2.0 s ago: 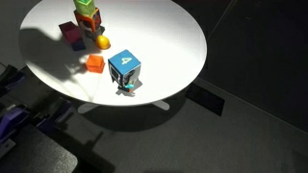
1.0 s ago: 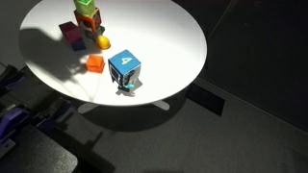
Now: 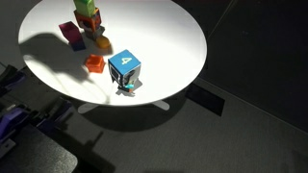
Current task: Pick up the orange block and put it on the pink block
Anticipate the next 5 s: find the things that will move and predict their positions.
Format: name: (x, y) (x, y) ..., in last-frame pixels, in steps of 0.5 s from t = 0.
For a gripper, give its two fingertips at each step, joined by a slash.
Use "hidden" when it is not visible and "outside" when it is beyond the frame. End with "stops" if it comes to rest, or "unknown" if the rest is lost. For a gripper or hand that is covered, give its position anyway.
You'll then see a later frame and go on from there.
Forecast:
gripper: outside outside (85, 13)/(53, 5) (96, 28)/(65, 23) (97, 39)/(68, 34) (97, 40)/(68, 35) (96, 42)/(67, 37) (101, 47)/(75, 43) (104, 53)/(80, 50) (105, 57)/(82, 53) (107, 59)/(85, 55)

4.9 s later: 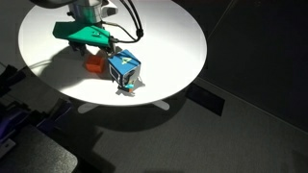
orange block: (95, 64) (95, 64) (97, 64) (95, 59) (89, 53) (80, 48) (72, 43) (64, 33) (61, 28) (58, 25) (57, 23)
gripper: (107, 58)/(85, 55) (107, 61)/(86, 58) (104, 62)/(92, 60) (104, 58)/(92, 56) (97, 51)/(84, 47) (88, 47)/(76, 43) (80, 42)/(68, 37) (72, 32)/(59, 27) (66, 26)/(53, 20) (65, 22)/(53, 15) (65, 24)/(53, 17)

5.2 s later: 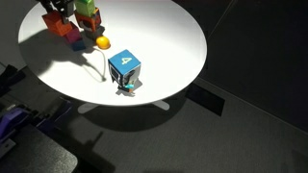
orange block: (57, 23) (56, 23) (53, 21) (53, 18) (56, 16) (61, 16) (63, 18) stops
gripper: (65, 24)/(53, 17) (65, 24)/(53, 17) (62, 22)/(49, 15) (61, 19)/(49, 12) (64, 15)/(53, 8) (69, 16)/(58, 9) (70, 18)/(60, 12) (72, 21)/(58, 12) (71, 18)/(52, 6) (67, 4)/outside outside

